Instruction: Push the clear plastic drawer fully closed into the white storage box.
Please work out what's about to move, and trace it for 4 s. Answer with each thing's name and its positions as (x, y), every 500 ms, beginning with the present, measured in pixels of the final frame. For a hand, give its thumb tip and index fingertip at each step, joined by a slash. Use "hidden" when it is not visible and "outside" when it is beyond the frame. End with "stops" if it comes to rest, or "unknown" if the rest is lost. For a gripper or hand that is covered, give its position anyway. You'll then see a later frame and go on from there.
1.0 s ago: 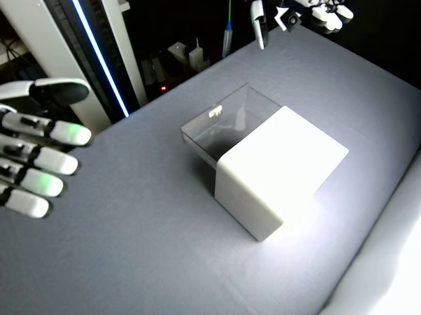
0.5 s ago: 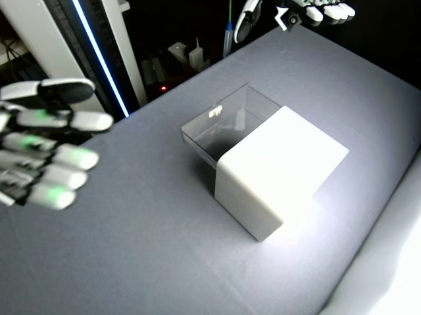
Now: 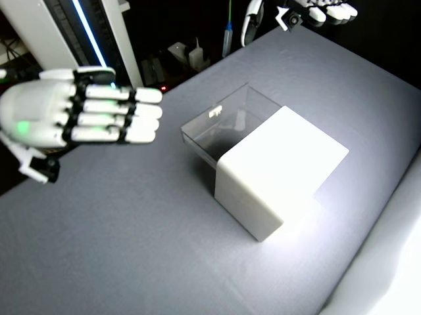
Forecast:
clear plastic drawer: (234, 129) (234, 129) (234, 129) (234, 129) (234, 130) (239, 134) (266, 154) (272, 157) (269, 156)
left robot hand: (114, 73)/(162, 96) (121, 55)/(177, 64) (127, 52)/(187, 70) (132, 59)/(195, 77) (141, 72)/(198, 84) (154, 91)/(208, 105) (167, 108)/(222, 123) (172, 117)/(227, 131) (154, 112)/(205, 127)
right robot hand: (244, 46)/(322, 22) (252, 46)/(325, 22) (252, 47)/(326, 23) (252, 48)/(327, 24) (251, 48)/(328, 24) (252, 48)/(326, 24) (253, 48)/(327, 24) (255, 47)/(330, 23) (257, 50)/(330, 26)

